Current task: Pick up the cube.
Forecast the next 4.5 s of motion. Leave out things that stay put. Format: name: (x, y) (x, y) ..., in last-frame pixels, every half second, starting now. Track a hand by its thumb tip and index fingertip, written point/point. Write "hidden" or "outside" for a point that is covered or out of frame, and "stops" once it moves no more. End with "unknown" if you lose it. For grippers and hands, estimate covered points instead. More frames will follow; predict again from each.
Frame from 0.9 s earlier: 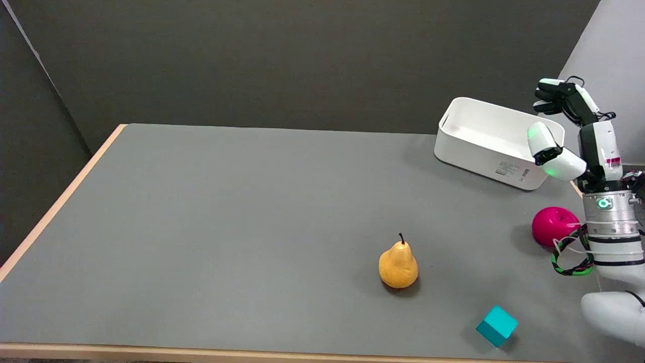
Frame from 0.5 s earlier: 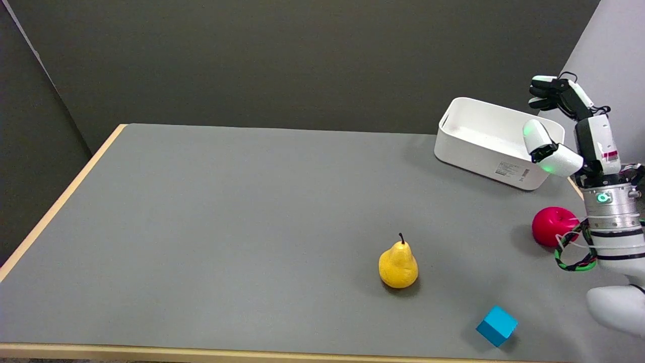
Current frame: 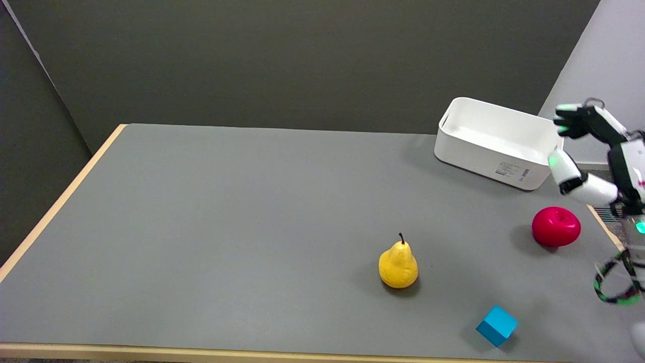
turquoise cube: (497, 326) (497, 326) (497, 326) (497, 326) (497, 326) (498, 324) (499, 321) (499, 316) (501, 294) (512, 258)
white five-fingered robot hand: (554, 152)/(557, 108) (545, 231)/(543, 179) (512, 298)/(500, 242) (480, 332)/(469, 271) (477, 339)/(471, 280) (486, 338)/(483, 287) (495, 338)/(495, 294) (494, 333)/(498, 295) (491, 311)/(504, 278) (502, 275)/(515, 243)

